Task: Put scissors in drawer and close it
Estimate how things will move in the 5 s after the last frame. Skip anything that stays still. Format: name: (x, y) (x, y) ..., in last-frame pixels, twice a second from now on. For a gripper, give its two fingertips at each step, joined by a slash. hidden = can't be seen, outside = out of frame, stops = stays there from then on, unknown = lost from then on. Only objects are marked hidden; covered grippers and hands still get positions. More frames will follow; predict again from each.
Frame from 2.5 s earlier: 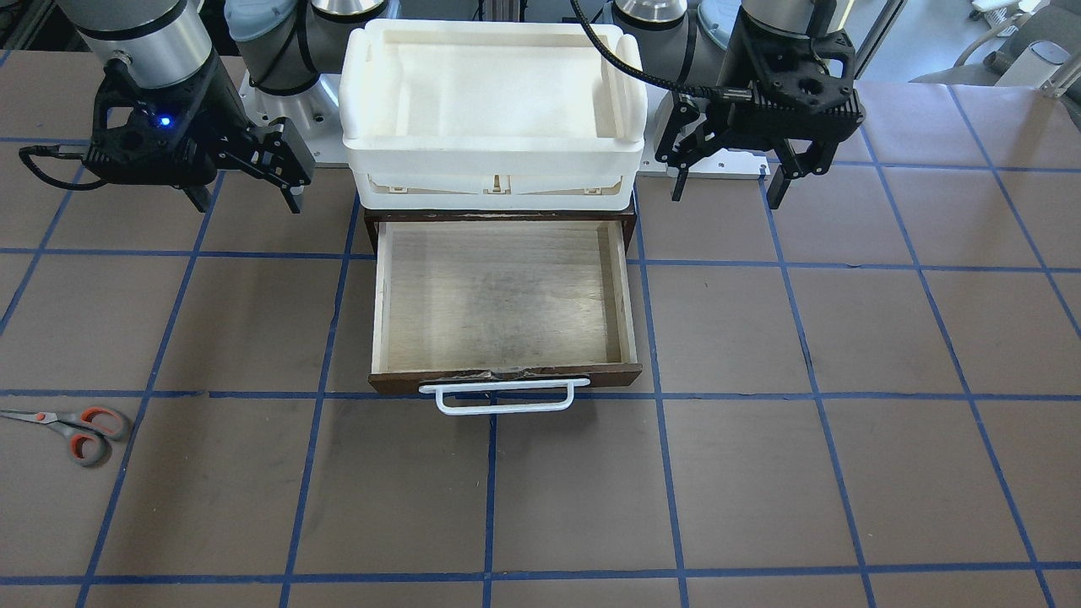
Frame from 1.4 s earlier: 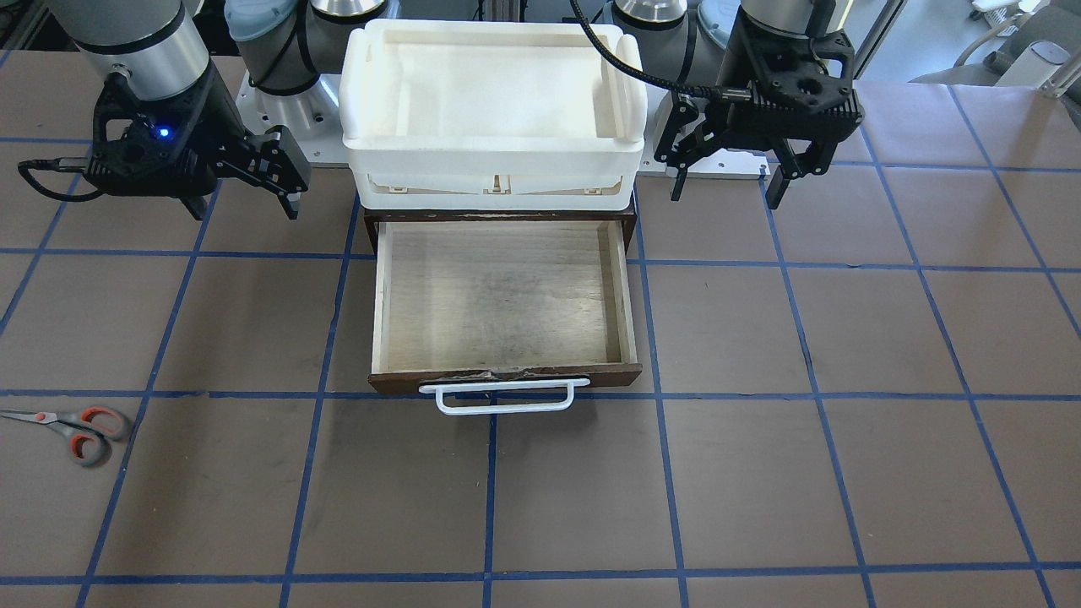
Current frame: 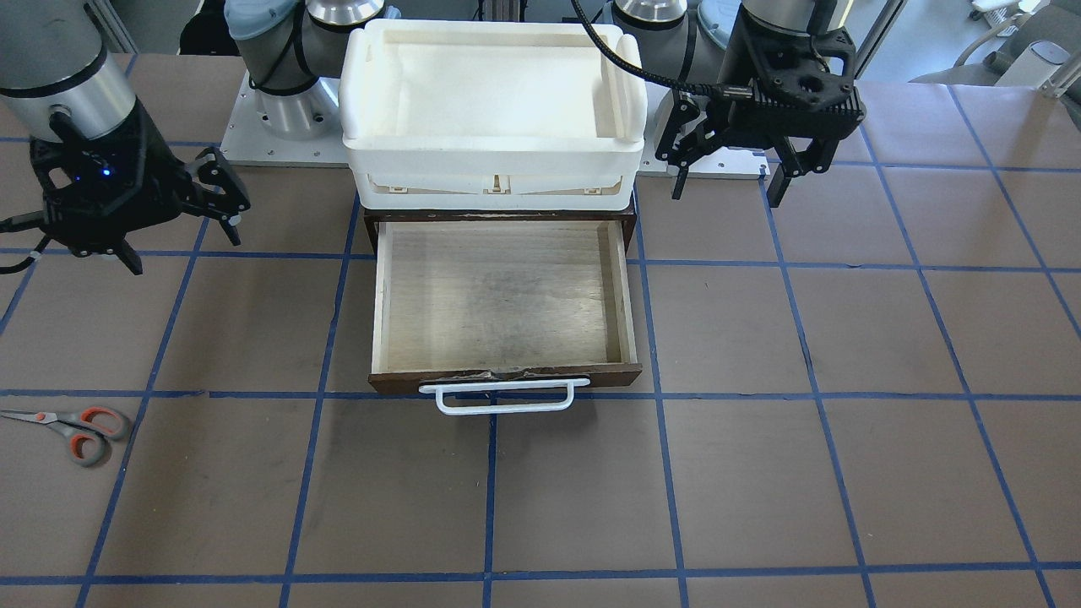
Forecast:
left gripper: (137, 272)/(237, 243) (81, 304)/(161, 277) (25, 337)/(85, 311) (8, 373)/(56, 338) (23, 413)/(65, 359) (37, 449)/(73, 379) (40, 450)/(73, 381) (43, 452)/(74, 384) (45, 452)/(73, 388) (38, 449)/(58, 399) (31, 445)/(43, 410)

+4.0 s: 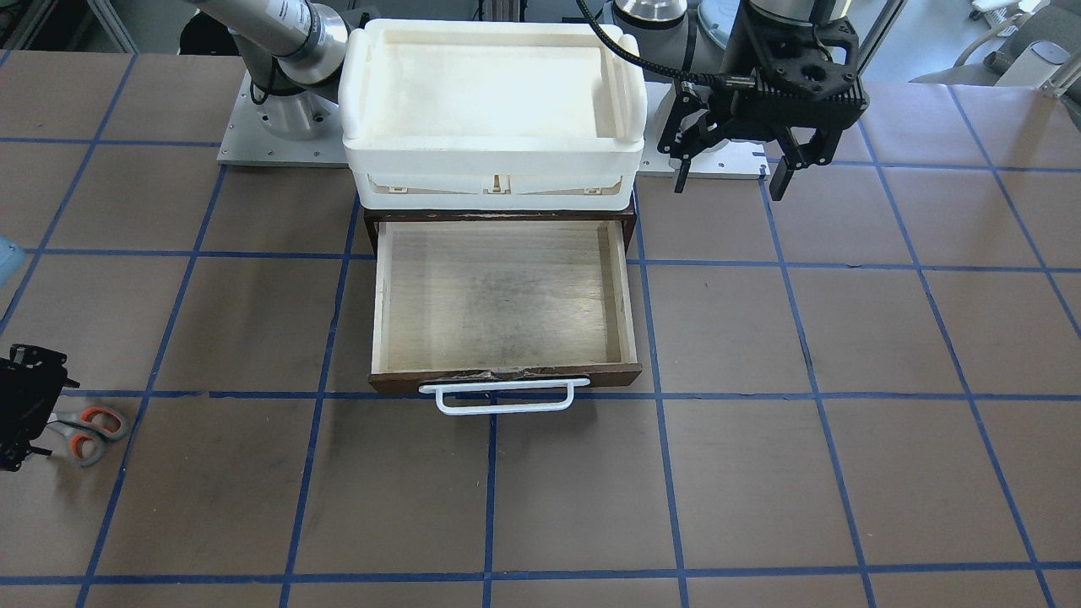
scissors with orange-grey handles: (64, 427) (61, 429) (58, 430) (61, 426) (79, 411) (97, 395) (149, 375) (294, 346) (408, 324) (466, 314) (500, 316)
left gripper: (46, 453)/(74, 387) (39, 449)/(59, 398) (32, 445)/(45, 409) (30, 439)/(37, 413) (40, 425)/(48, 398) (50, 411)/(59, 383) (99, 392)/(108, 364) (251, 362)/(259, 334) (374, 340)/(379, 314) (444, 332)/(448, 307) (483, 333)/(486, 310)

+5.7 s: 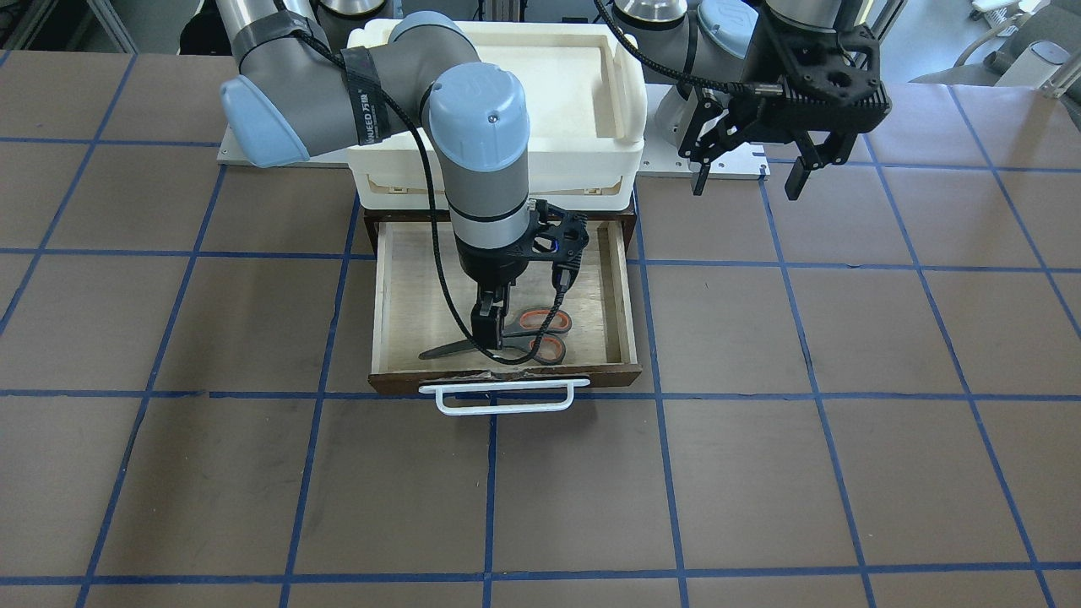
scissors with orange-grey handles: (507, 339) (507, 339) (507, 339) (507, 339) (507, 339) (507, 339) (507, 339) (507, 339) (507, 334) (506, 320) (505, 305)
wooden drawer with white handle: (503, 307) (503, 307) (503, 307) (503, 307) (503, 307) (503, 307) (503, 307) (503, 307) (503, 303) (503, 291) (503, 278)
left gripper: (485, 351)/(490, 328) (391, 320)/(427, 298) (277, 246)/(354, 229) (219, 208)/(315, 195) (207, 200)/(304, 190) (196, 191)/(292, 185) (189, 187)/(285, 182) (186, 186)/(281, 181) stops
right gripper: (696, 194)/(792, 199) (667, 242)/(758, 248) (614, 302)/(698, 310) (567, 355)/(649, 362) (525, 401)/(611, 406) (483, 448)/(572, 449) (463, 467)/(546, 467) (461, 462)/(531, 462) (456, 451)/(519, 451) (447, 429)/(511, 429) (438, 407)/(502, 407)

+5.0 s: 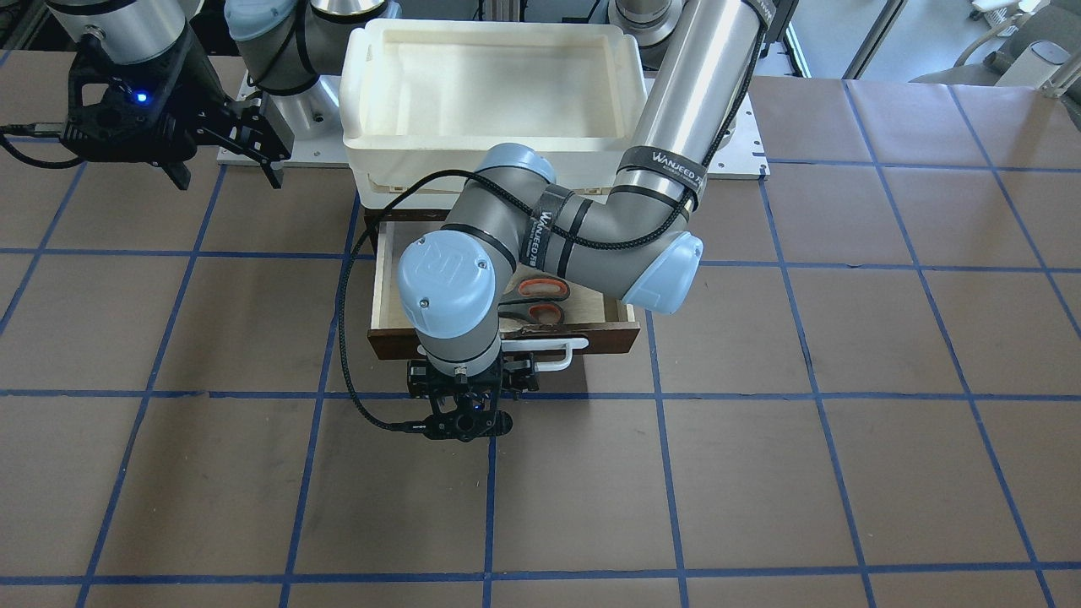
scissors with orange-grey handles: (505, 304) (504, 292) (503, 277) (502, 238) hidden hidden hidden hidden hidden hidden hidden
wooden drawer with white handle: (503, 277) (502, 266) (502, 255) (502, 231) (500, 221) stops
right gripper: (437, 405)/(502, 405) (443, 391)/(507, 391) (448, 373)/(512, 373) (458, 316)/(519, 316) (459, 287)/(519, 287) (463, 275)/(523, 275) (505, 270)/(575, 271) (547, 265)/(626, 268) (591, 252)/(677, 255) (638, 225)/(728, 228) (678, 204)/(772, 207)

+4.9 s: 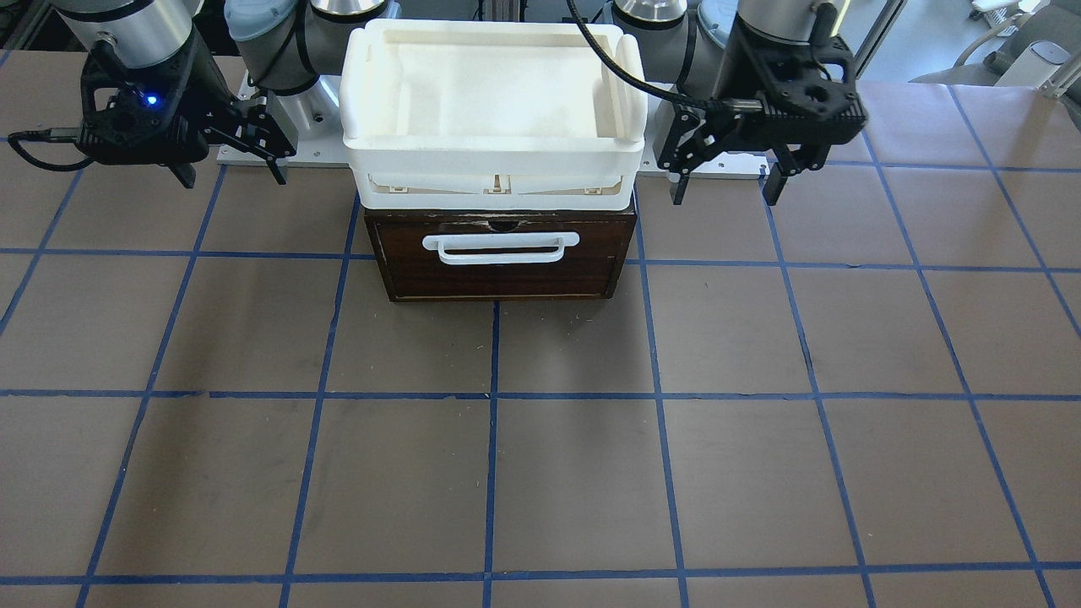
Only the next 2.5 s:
right gripper: (676, 203)/(770, 206) (686, 212)/(783, 211) (695, 219)/(793, 216) (690, 218)/(788, 216) (686, 215)/(783, 214) (684, 211)/(780, 211)

